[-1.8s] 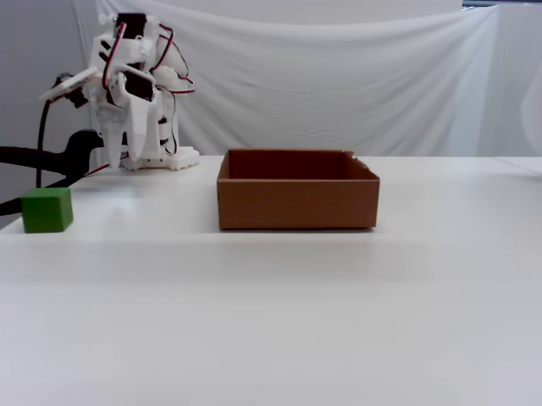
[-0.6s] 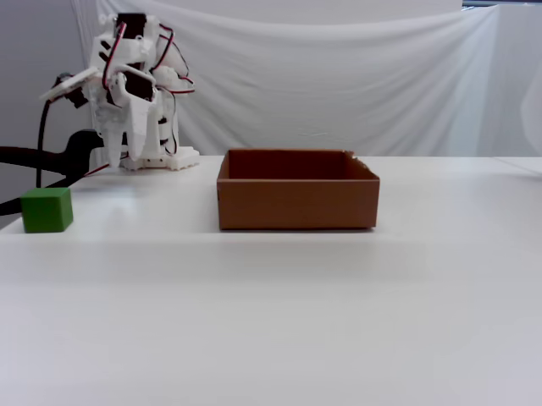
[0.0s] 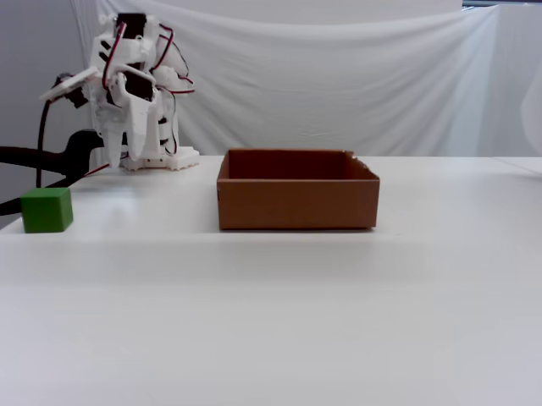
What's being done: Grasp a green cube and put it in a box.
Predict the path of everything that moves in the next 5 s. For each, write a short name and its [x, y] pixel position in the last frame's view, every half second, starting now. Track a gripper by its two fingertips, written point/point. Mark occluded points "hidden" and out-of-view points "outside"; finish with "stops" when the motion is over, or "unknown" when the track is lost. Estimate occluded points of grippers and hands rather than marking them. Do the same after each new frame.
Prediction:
white gripper: [114, 167]/[135, 160] [114, 167]/[135, 160] [106, 164]/[126, 156] [98, 160]/[118, 152] [88, 158]/[111, 151] [70, 164]/[105, 162] [53, 170]/[99, 173] [37, 179]/[90, 181] [20, 186]/[78, 191] [25, 200]/[85, 206] [29, 204]/[83, 210]

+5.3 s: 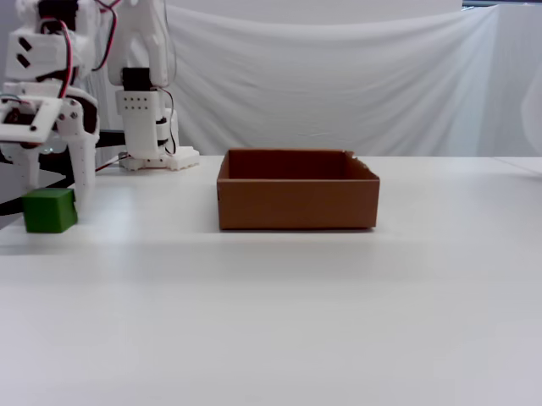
green cube: [50, 210] [49, 211] [47, 210] [47, 211] [133, 154] [233, 124] [276, 150] [281, 168] [287, 186] stops
white gripper: [32, 206]/[82, 213] [26, 203]/[79, 210] [23, 204]/[72, 212] [22, 206]/[71, 213] [112, 152]/[155, 155] [214, 126]/[254, 123] [256, 150]/[295, 147] [260, 162]/[300, 158] [263, 173]/[305, 170] [180, 163]/[214, 161] [126, 162]/[154, 160]

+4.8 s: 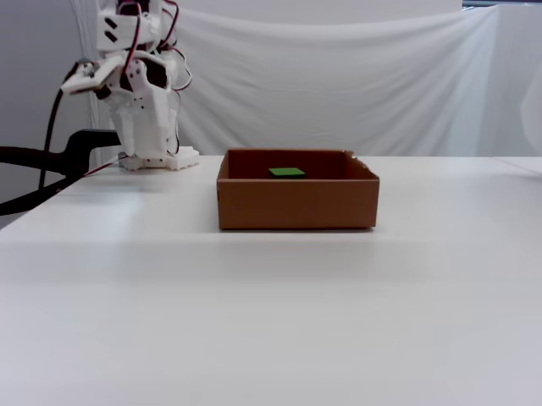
white gripper: [130, 157]/[159, 156] [119, 170]/[147, 166] stops

